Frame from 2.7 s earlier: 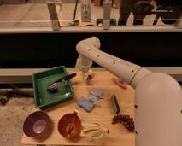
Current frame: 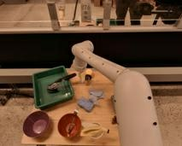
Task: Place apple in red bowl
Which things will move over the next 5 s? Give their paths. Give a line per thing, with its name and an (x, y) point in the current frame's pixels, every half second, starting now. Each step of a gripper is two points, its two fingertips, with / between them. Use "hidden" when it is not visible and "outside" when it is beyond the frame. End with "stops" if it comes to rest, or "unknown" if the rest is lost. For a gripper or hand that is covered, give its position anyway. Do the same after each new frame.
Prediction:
robot's right gripper: (83, 79)/(71, 68) (83, 79)/(71, 68) (86, 79)/(75, 68) (86, 77)/(74, 67) (91, 73)/(77, 66) (93, 72)/(79, 66) (96, 71)/(82, 66) (97, 72)/(83, 67) (94, 75)/(82, 70) (89, 74)/(85, 72) (88, 71)/(87, 70)

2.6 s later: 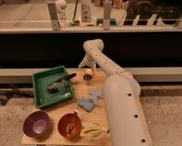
small orange-red apple: (88, 72) (88, 71) (88, 71) (88, 70) (88, 70) (88, 69) (88, 69) stops
robot's right gripper: (94, 71)/(79, 66) (96, 72)/(82, 66) (96, 73)/(83, 67) (93, 75)/(82, 71) (89, 73)/(86, 72) (88, 70)/(87, 70) (89, 68)/(88, 68) (89, 67)/(88, 67) (88, 66)/(88, 66) (87, 66)/(86, 66) (87, 66)/(86, 66)

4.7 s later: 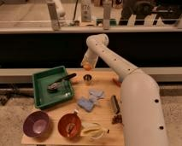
small orange-red apple: (88, 67) (87, 68) (87, 69) (86, 71) (86, 72) (85, 73) (85, 74) (84, 75) (84, 77) (83, 78) (83, 79)
robot's right gripper: (87, 66)/(86, 65) (86, 66)/(85, 66) (86, 67)/(85, 67) (86, 68)/(84, 67) (86, 69)/(85, 68) (88, 69)/(87, 69) (88, 71)/(87, 70) (86, 72)/(85, 72) (85, 74)/(84, 73) (84, 76)/(80, 74) (89, 81)/(76, 75)

